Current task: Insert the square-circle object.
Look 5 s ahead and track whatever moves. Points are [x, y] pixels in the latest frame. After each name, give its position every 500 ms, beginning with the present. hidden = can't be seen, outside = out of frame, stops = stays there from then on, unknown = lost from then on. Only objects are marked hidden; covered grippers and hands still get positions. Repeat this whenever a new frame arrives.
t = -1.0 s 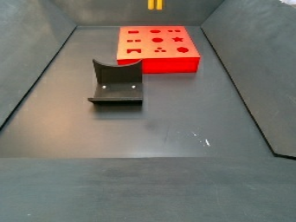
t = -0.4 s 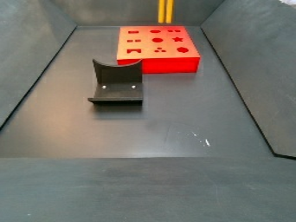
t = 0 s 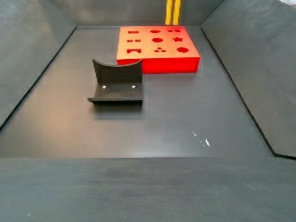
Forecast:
yellow square-circle peg: [173, 12] [173, 12] [174, 13] [175, 14] stops

